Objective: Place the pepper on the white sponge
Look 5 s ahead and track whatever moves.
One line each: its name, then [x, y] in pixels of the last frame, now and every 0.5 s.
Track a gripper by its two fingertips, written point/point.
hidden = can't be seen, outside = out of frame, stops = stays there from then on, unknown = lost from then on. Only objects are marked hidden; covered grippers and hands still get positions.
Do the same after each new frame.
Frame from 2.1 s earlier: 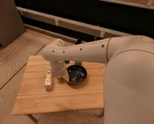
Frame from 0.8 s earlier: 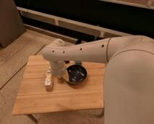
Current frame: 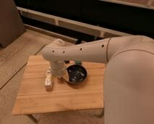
robot's right gripper: [53, 83]/[68, 81] [52, 78]/[67, 76] [52, 70]/[67, 68] [57, 66]/[70, 64] [58, 58]/[70, 55] [56, 56]/[68, 54] [56, 53]/[68, 52] [50, 49]/[62, 48] [46, 53]/[57, 52] [47, 58]/[57, 56] [49, 62]/[60, 62]

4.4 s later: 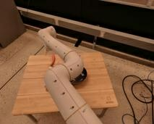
robot's right gripper: [47, 57]/[57, 55] [49, 62]/[59, 61] [49, 63]/[59, 62] [50, 63]/[60, 62] [52, 65]/[59, 65] [55, 64]/[56, 64] [55, 63]/[56, 63] [53, 63]/[57, 63] [50, 63]/[61, 61] [49, 57]/[61, 55] [48, 60]/[59, 58]

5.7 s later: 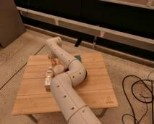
red chili pepper: [52, 60] [52, 56] [52, 52] [51, 45] [50, 39] [62, 44] [70, 45] hidden [71, 52] [73, 54] [76, 57]
robot's right gripper: [52, 64]/[57, 62] [54, 63]/[55, 63] [56, 55]/[56, 55] [59, 51]/[60, 50] [55, 43]/[56, 43] [65, 48]/[66, 48] [73, 48]/[74, 48] [67, 44]/[68, 44] [70, 53]/[70, 53] [76, 58]/[77, 58] [76, 61]/[77, 61]

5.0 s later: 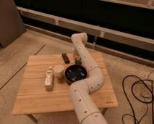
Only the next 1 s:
robot's right gripper: [76, 61]/[77, 61] [75, 61]/[79, 63] [73, 60]/[83, 63]

